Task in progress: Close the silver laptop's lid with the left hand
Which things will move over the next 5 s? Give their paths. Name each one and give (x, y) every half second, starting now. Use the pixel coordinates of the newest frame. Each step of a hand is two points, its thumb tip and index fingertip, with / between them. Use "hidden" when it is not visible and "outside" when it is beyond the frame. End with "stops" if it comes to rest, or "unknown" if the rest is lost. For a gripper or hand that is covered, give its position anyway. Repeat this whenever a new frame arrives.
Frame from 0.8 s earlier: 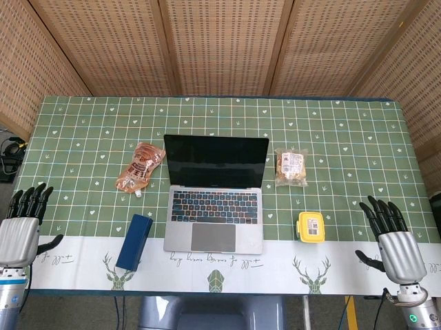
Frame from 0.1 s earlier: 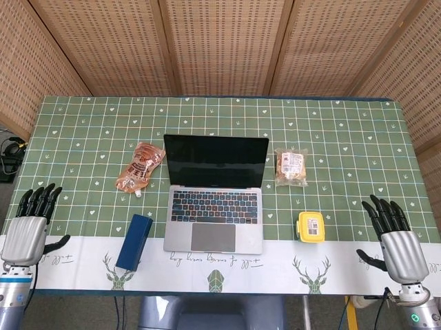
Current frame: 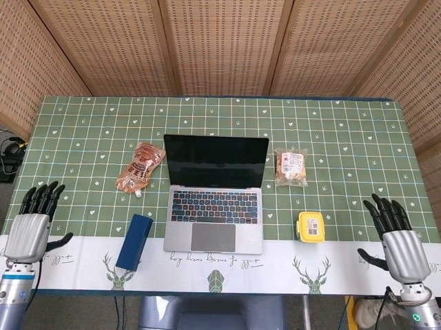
silver laptop: (215, 194) (215, 194) (215, 194) (215, 194) (215, 195) (216, 202) (216, 215) (216, 222) stops
left robot hand: (72, 234)/(64, 186) (103, 206)/(118, 156) (142, 178)/(173, 132) (183, 160)/(213, 124) (202, 158)/(224, 133) (207, 166)/(227, 150) (202, 198)/(227, 186) (190, 229)/(219, 221) (184, 241)/(212, 236) (181, 246)/(209, 243) (180, 247)/(207, 245)
right robot hand: (358, 250)/(365, 201) (368, 243)/(378, 194) (376, 238)/(390, 188) (382, 236)/(399, 186) (386, 234)/(404, 185) (385, 235)/(403, 185) (381, 237)/(398, 187) (379, 239)/(396, 188) stops

